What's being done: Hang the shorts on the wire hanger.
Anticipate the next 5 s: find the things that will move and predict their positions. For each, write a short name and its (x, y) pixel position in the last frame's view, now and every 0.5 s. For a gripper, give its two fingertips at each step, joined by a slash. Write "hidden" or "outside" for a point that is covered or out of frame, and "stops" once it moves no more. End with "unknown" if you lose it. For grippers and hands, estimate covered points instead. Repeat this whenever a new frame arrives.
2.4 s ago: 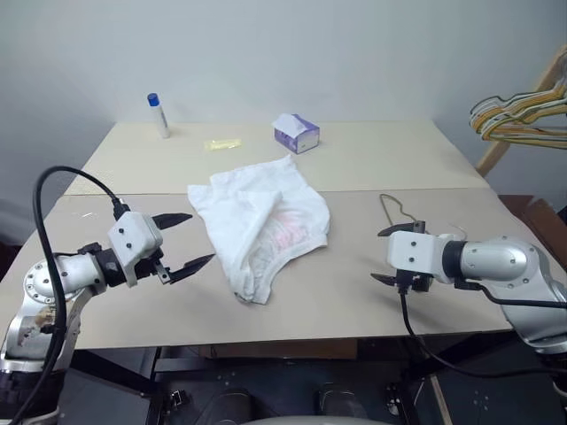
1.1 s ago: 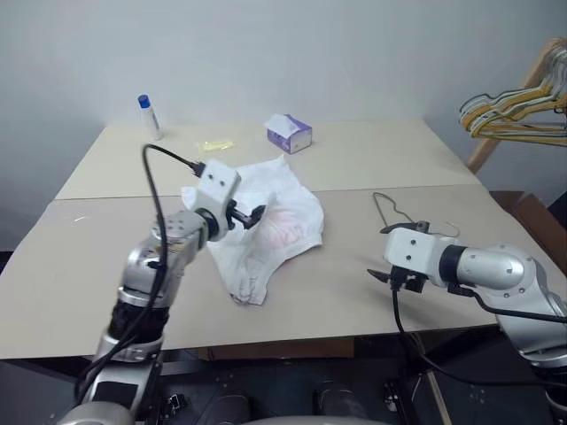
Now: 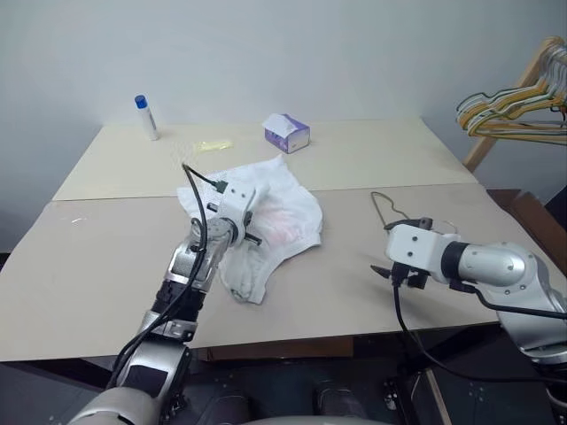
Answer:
white shorts: (253, 220) (230, 221) (221, 232) (216, 235) (214, 235) (217, 236) (237, 241) (253, 246) (260, 250) (259, 251) (247, 256)
green wire hanger: (406, 236) (414, 241) (422, 245) (420, 245) (418, 244) (415, 242) (411, 241) (411, 240) (412, 240) (409, 239) (396, 232)
left gripper: (251, 200)/(256, 203) (137, 222)/(146, 219) (120, 258)/(150, 245) (69, 260)/(107, 239) (88, 213)/(139, 206) (114, 200)/(164, 204) (152, 205)/(192, 222) (175, 215)/(209, 238) (187, 219)/(218, 245) (218, 217)/(243, 252) (255, 220)/(269, 267)
right gripper: (384, 228)/(369, 266) (379, 228)/(367, 265) (371, 226)/(360, 264) (290, 248)/(283, 289) (231, 272)/(224, 313) (231, 290)/(230, 296) (287, 285)/(288, 290) (326, 284)/(327, 289) (337, 279)/(342, 299) (358, 233)/(345, 262) (383, 224)/(367, 245)

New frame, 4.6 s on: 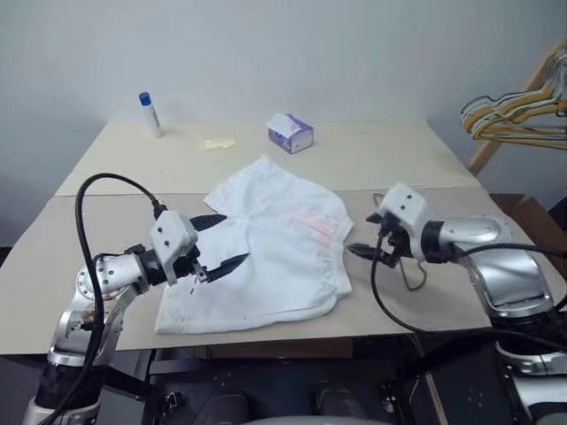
white shorts: (259, 251) (245, 257) (236, 259) (236, 259) (236, 259) (236, 259) (236, 259) (236, 259) (237, 259) (238, 259) (244, 257)
green wire hanger: (408, 239) (392, 230) (383, 227) (381, 225) (358, 208) (290, 144) (279, 151) (262, 145) (237, 131) (217, 120) (226, 122)
left gripper: (227, 217)/(250, 254) (262, 220)/(274, 270) (261, 227)/(272, 275) (261, 222)/(274, 267) (260, 195)/(281, 221) (273, 136)/(279, 141) (266, 144)/(270, 147) (249, 139)/(252, 141) (222, 125)/(225, 128) (199, 115)/(203, 118) (207, 119)/(211, 121)
right gripper: (365, 219)/(345, 247) (388, 226)/(372, 244) (379, 228)/(360, 248) (371, 241)/(367, 245) (359, 232)/(356, 235) (311, 196)/(308, 200) (304, 198)/(301, 202) (307, 205)/(303, 215) (310, 217)/(307, 235) (303, 233)/(301, 257) (273, 230)/(269, 252)

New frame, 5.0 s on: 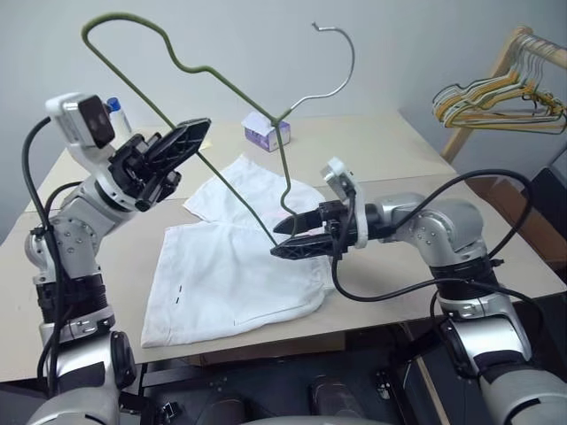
green wire hanger: (226, 122) (225, 120) (272, 98) (342, 150) (380, 249) (371, 251) (362, 254) (347, 247) (342, 237) (332, 226) (324, 211)
left gripper: (207, 119)/(211, 121) (208, 117)/(212, 120) (215, 157)/(224, 172) (227, 198)/(238, 229) (245, 225)/(249, 266) (245, 230)/(249, 271) (244, 235)/(248, 277) (244, 238)/(248, 279) (246, 244)/(251, 284) (247, 245)/(253, 285) (249, 246)/(256, 286)
right gripper: (273, 230)/(269, 252) (270, 236)/(268, 241) (288, 217)/(287, 220) (342, 244)/(341, 248) (392, 315)/(392, 319) (387, 316)/(387, 320) (383, 316)/(383, 320) (375, 311)/(376, 314) (375, 297)/(376, 300) (362, 284)/(363, 288) (348, 270)/(349, 273)

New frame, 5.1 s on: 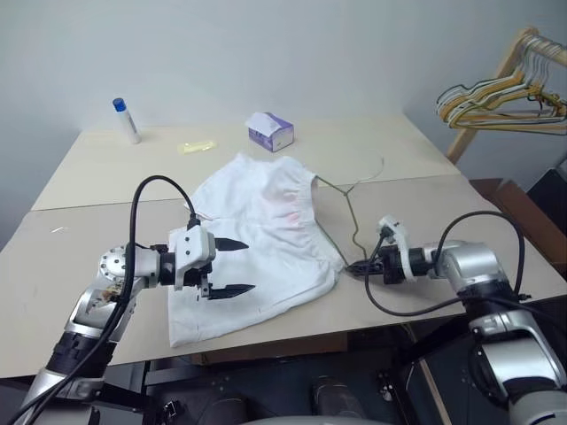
white shorts: (250, 247) (239, 253) (234, 256) (229, 261) (226, 264) (224, 261) (222, 259) (219, 258) stops
green wire hanger: (322, 207) (294, 194) (281, 197) (272, 204) (265, 210) (261, 193) (258, 175) (255, 169) (253, 166) (251, 163) (248, 161)
left gripper: (250, 246)/(256, 286) (225, 155)/(236, 203) (217, 159)/(227, 194) (220, 183)/(226, 203) (221, 205)/(225, 211) (218, 190)/(221, 195) (214, 175)/(218, 180) (211, 170)/(216, 175) (209, 168)/(213, 173) (207, 166)/(211, 172) (204, 166)/(207, 170)
right gripper: (346, 267)/(346, 270) (337, 237)/(337, 241) (329, 236)/(329, 239) (325, 238)/(324, 242) (321, 240)/(320, 244) (324, 236)/(316, 247) (328, 232)/(313, 249) (314, 237)/(300, 251) (307, 239)/(298, 247) (299, 240)/(297, 244) (292, 237)/(291, 241)

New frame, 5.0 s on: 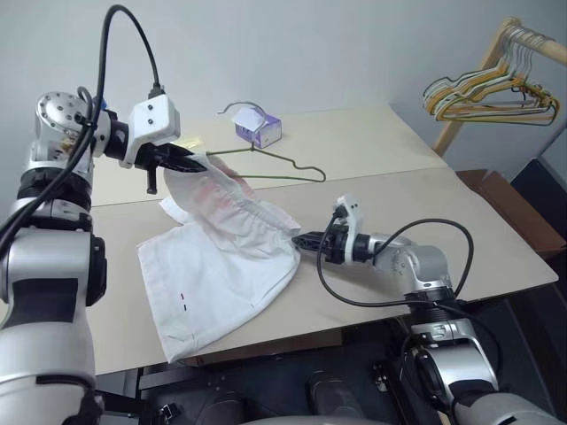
white shorts: (216, 257) (215, 257) (215, 257) (227, 255) (240, 254) (252, 252) (257, 249) (259, 248) (268, 238) (275, 231) (275, 232)
green wire hanger: (248, 161) (250, 162) (250, 161) (249, 167) (247, 173) (245, 178) (241, 178) (243, 181) (248, 175) (252, 173) (253, 174)
left gripper: (204, 166)/(207, 170) (206, 166)/(209, 170) (206, 165)/(209, 169) (204, 170)/(207, 174) (202, 176)/(205, 181) (199, 181)/(203, 186) (195, 184)/(199, 189) (194, 184)/(198, 189) (202, 178)/(206, 183) (209, 174)/(213, 180) (210, 176)/(213, 181)
right gripper: (292, 237)/(291, 241) (287, 237)/(286, 241) (283, 234)/(283, 237) (299, 226)/(298, 229) (317, 216)/(316, 220) (332, 206)/(331, 209) (338, 197)/(337, 201) (338, 197)/(338, 200) (322, 182)/(320, 186) (307, 172)/(305, 179) (309, 170)/(302, 191)

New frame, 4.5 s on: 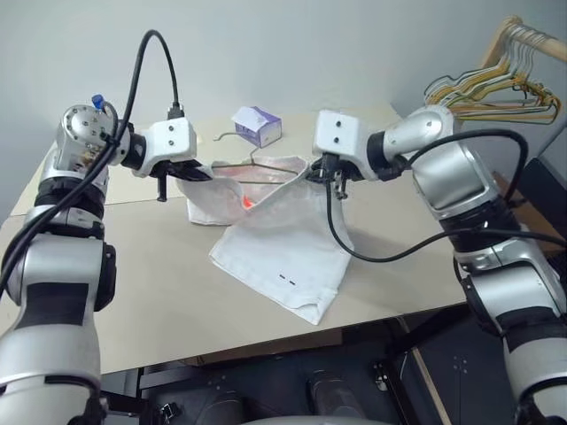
white shorts: (275, 231) (275, 232) (274, 233) (271, 232) (274, 228) (306, 219) (379, 205) (452, 198) (473, 208) (485, 216) (484, 217)
green wire hanger: (252, 173) (253, 174) (254, 175) (255, 174) (268, 165) (341, 154) (453, 154) (543, 151) hidden hidden hidden
left gripper: (209, 174)/(213, 180) (210, 176)/(213, 181) (210, 177)/(214, 182) (211, 167)/(215, 179) (204, 125)/(217, 164) (205, 109)/(225, 153) (231, 129)/(246, 179) (238, 128)/(254, 179) (240, 130)/(256, 181) stops
right gripper: (307, 172)/(305, 179) (309, 170)/(302, 191) (309, 173)/(301, 199) (305, 187)/(302, 192) (315, 189)/(312, 193) (366, 187)/(364, 192) (436, 180)/(434, 184) (494, 156)/(491, 160) (522, 155)/(519, 159) (540, 160)/(537, 165) (537, 165)/(534, 171)

